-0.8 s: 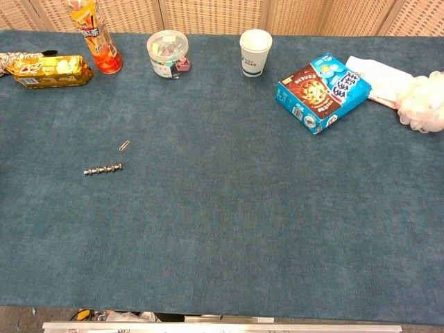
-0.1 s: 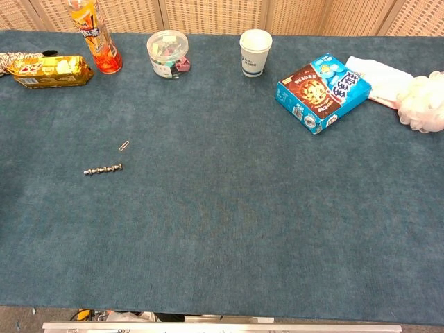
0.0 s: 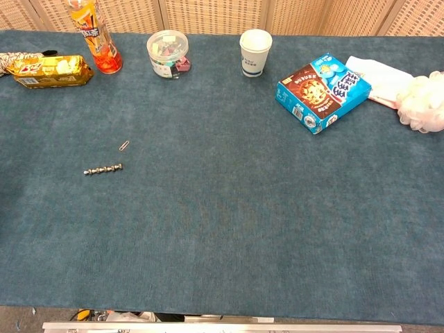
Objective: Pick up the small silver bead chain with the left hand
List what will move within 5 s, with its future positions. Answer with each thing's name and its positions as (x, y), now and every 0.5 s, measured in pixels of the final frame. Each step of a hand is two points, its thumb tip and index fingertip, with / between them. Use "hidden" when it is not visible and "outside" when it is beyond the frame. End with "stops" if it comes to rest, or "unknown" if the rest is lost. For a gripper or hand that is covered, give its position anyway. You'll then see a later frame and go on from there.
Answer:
left robot hand: outside outside (57, 166)/(59, 146) (81, 172)/(80, 154) (88, 173)/(86, 157) (91, 170)/(90, 156) (96, 171)/(94, 156) (97, 169)/(98, 155) (96, 168)/(97, 158) stops

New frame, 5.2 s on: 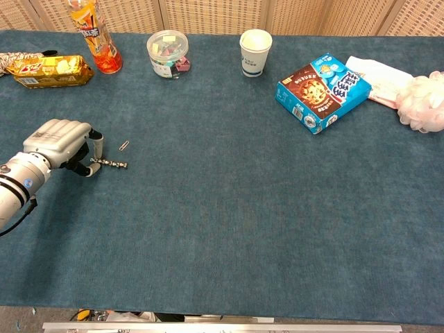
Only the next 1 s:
small silver bead chain: (109, 163) (107, 150) (110, 133)
left robot hand: (99, 164)/(98, 158) (95, 148)/(94, 142) (98, 131)/(97, 125)

